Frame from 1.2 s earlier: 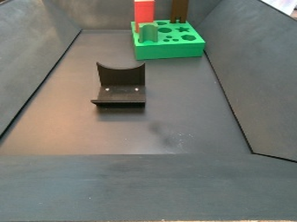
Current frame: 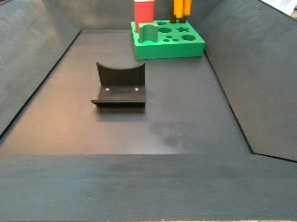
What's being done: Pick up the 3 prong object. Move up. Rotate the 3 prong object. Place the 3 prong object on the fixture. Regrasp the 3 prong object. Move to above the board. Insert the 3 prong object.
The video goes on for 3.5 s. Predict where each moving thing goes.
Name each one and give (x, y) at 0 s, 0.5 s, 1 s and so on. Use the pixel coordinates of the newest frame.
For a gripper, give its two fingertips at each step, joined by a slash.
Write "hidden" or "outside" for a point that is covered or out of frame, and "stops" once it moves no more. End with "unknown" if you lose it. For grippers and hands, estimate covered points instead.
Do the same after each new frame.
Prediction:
yellow 3 prong object: (182, 1) (178, 13) (172, 21) (174, 21) (174, 22) (171, 23) (169, 31) (169, 34)
gripper: outside (173, 5)/(183, 7) (170, 16)/(178, 18) (170, 15)/(178, 18) (171, 16)/(179, 19) (169, 17)/(176, 21) (167, 27)/(174, 31) (167, 30)/(174, 34)

